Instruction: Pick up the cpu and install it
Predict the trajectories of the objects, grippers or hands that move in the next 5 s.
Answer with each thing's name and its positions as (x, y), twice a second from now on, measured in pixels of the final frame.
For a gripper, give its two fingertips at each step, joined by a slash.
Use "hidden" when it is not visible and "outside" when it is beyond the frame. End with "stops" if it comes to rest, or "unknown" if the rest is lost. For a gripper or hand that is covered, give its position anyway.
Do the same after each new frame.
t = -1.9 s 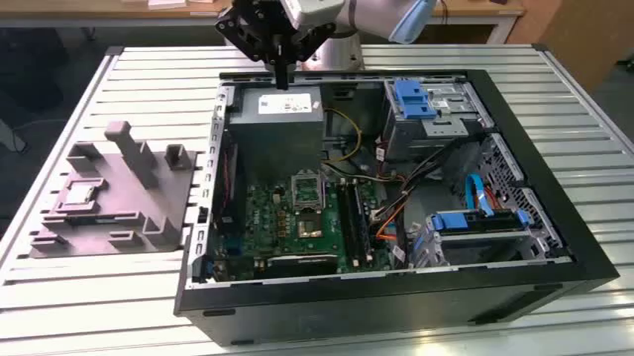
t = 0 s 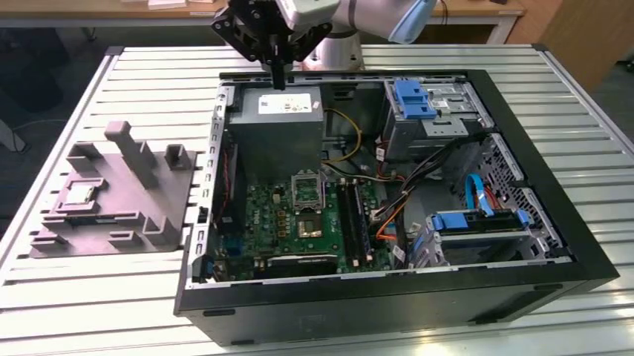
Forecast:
gripper: (282, 89)/(281, 89) (281, 89)/(281, 89) (280, 89)/(280, 89) (278, 89)/(277, 89) (275, 89)/(275, 89) (275, 89)/(275, 89) (275, 89)/(275, 89) (272, 90)/(271, 90) stops

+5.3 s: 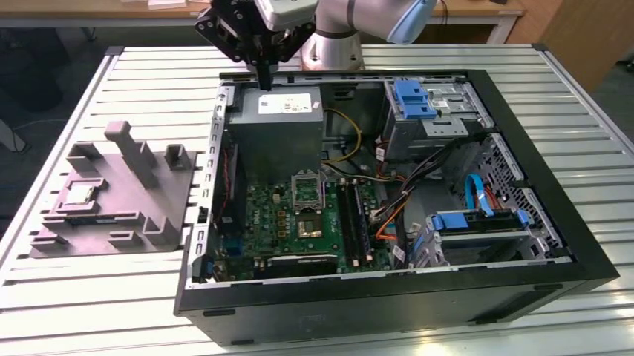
gripper: (268, 90)/(268, 90) (266, 90)/(266, 90) (265, 90)/(264, 90) (264, 90)/(263, 90) (262, 90)/(262, 90) (262, 90)/(261, 90) (260, 90)/(260, 90) stops

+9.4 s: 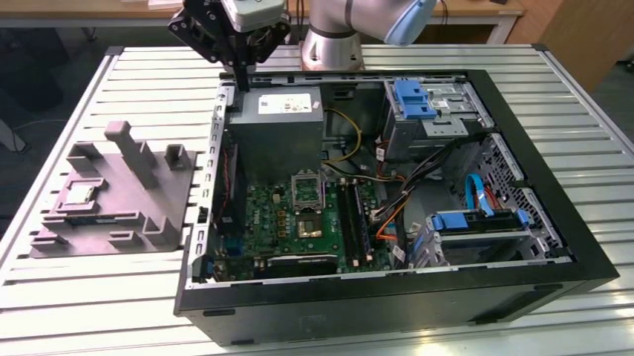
gripper: (248, 91)/(247, 91) (246, 91)/(245, 91) (244, 91)/(244, 91) (242, 91)/(242, 91) (241, 91)/(240, 91) (240, 91)/(239, 91) (239, 91)/(238, 91) (238, 91)/(238, 91) (237, 91)/(237, 91) stops

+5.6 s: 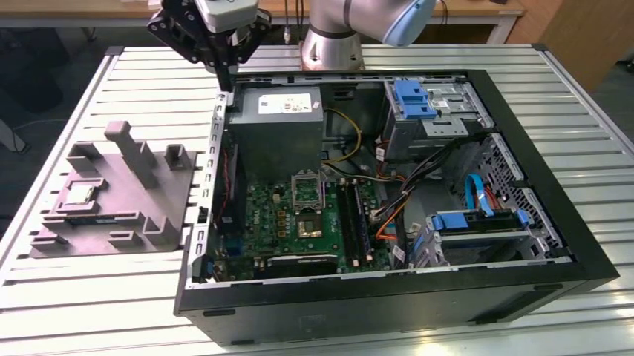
gripper: (231, 92)/(231, 92) (230, 92)/(229, 92) (228, 92)/(228, 92) (227, 92)/(227, 92) (226, 92)/(225, 92) (224, 92)/(224, 92) (223, 92)/(223, 92) (222, 92)/(221, 92) stops

